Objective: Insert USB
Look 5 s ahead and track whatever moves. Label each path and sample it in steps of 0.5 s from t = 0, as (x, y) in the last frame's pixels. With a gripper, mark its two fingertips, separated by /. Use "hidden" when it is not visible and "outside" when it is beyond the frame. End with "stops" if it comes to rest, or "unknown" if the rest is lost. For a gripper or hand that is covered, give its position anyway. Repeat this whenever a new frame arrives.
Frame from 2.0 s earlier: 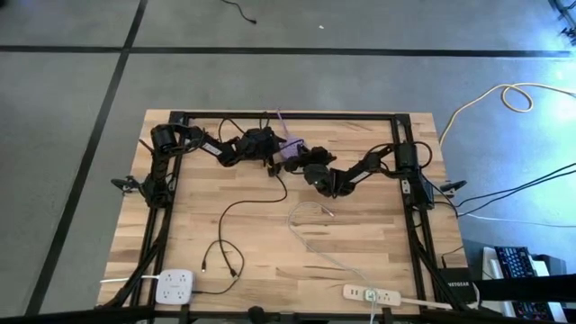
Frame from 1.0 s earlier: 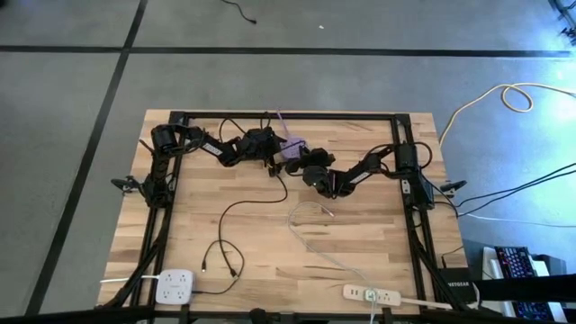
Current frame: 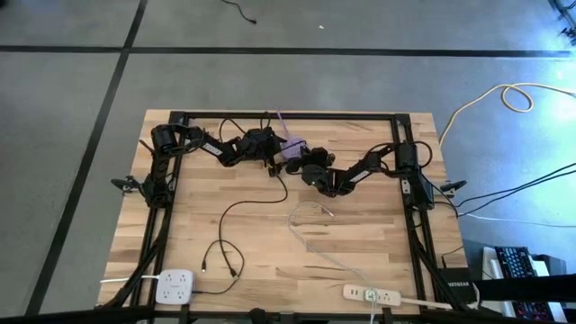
robot's left gripper: (288, 143)/(292, 162) (288, 143)/(292, 162) (288, 142)/(292, 162) (288, 143)/(292, 162) (288, 144)/(292, 163) (289, 144)/(292, 163) (289, 144)/(292, 164) (289, 144)/(292, 163) (286, 137)/(291, 156) (273, 131)/(280, 149) (249, 112)/(264, 124)
robot's right gripper: (303, 147)/(303, 147) (302, 147)/(302, 147) (299, 148)/(299, 148) (297, 150)/(297, 150) (297, 155)/(297, 155) (295, 155)/(295, 155) (294, 154)/(299, 152) (292, 153)/(298, 150) (296, 159)/(302, 156) (310, 189)/(319, 181) (314, 192)/(323, 183)

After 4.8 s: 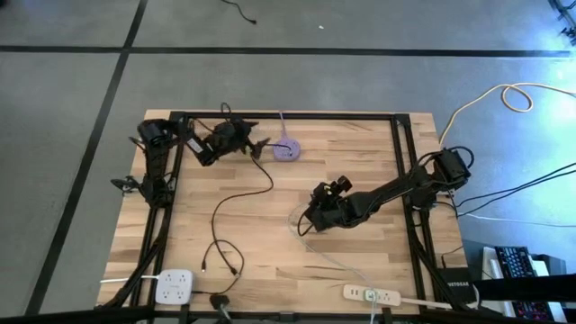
long white power strip: (372, 295) (372, 295) (372, 295) (372, 295) (372, 295) (372, 295) (370, 295) (359, 292) (349, 284) stops
white USB cable: (320, 254) (320, 254) (320, 254) (320, 254) (320, 254) (320, 254) (319, 254) (310, 254) (301, 251) stops
green and white USB charger: (370, 295) (370, 295) (370, 295) (370, 295) (370, 295) (370, 295) (368, 295) (357, 292) (346, 283) (346, 285) (350, 284)
robot's left gripper: (260, 122)/(271, 137) (235, 114)/(253, 120) (229, 129)/(249, 133) (262, 170)/(269, 196) (317, 212)/(321, 238) (341, 251)/(338, 278) (352, 268)/(347, 296) (344, 282)/(337, 309) (338, 272)/(335, 298) (338, 273)/(337, 286) (338, 275)/(337, 286)
robot's right gripper: (312, 194)/(321, 186) (319, 185)/(325, 175) (321, 185)/(325, 173) (330, 227)/(327, 213) (365, 271)/(360, 256) (389, 294)/(383, 279) (382, 308)/(377, 292) (363, 299)/(360, 284) (345, 291)/(342, 276) (345, 293)/(341, 279) (365, 287)/(363, 276)

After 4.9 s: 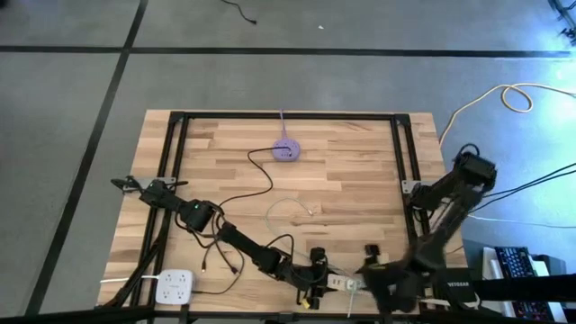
robot's right gripper: (360, 286)/(358, 274) (352, 287)/(352, 279) (350, 285)/(350, 283) (352, 285)/(352, 285) (341, 280)/(341, 280) (355, 285)/(355, 285) (346, 282)/(346, 282) (352, 282)/(352, 282) (351, 288)/(351, 288) (351, 289)/(351, 289) (351, 282)/(351, 282)

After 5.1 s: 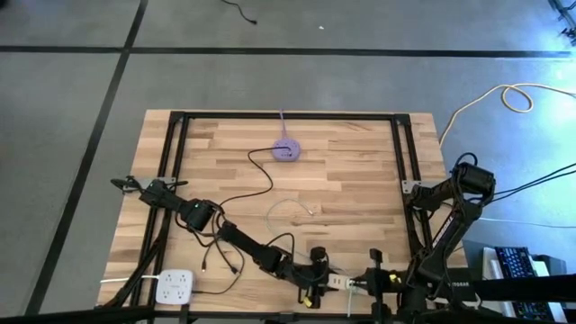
white USB cable: (301, 252) (305, 247) (310, 242) (315, 237) stops
robot's right gripper: (350, 282)/(350, 282) (350, 278)/(350, 278) (353, 259)/(353, 259) (373, 212)/(375, 211) (361, 244)/(373, 223) (363, 304)/(362, 277) (351, 293)/(354, 267) (346, 292)/(348, 273) (347, 286)/(347, 277) stops

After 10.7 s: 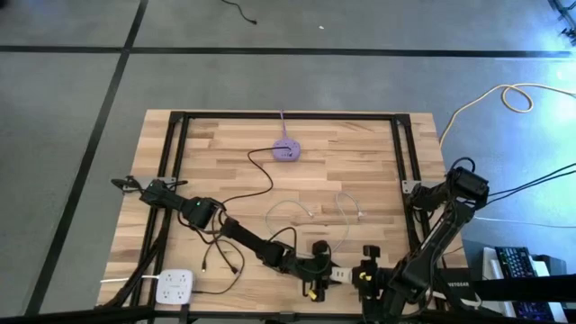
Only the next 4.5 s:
long white power strip: (357, 277) (357, 277) (357, 277) (357, 277) (357, 279) (357, 280) (360, 274) (364, 263) stops
green and white USB charger: (356, 276) (356, 269) (364, 237) (366, 221) stops
robot's left gripper: (338, 273)/(338, 283) (338, 273)/(337, 284) (338, 273)/(337, 283) (338, 273)/(337, 283) (338, 272)/(337, 283) (338, 271)/(337, 283) (341, 262)/(341, 284) (329, 244)/(332, 266) (245, 262)/(249, 285) (191, 278)/(190, 303)
robot's right gripper: (354, 280)/(354, 272) (353, 271)/(354, 263) (360, 238)/(362, 232) (363, 226)/(365, 220) (364, 227)/(366, 220) (358, 232)/(360, 225) (358, 234)/(359, 227) (352, 235)/(353, 228) (315, 263)/(313, 254) (245, 299)/(243, 289)

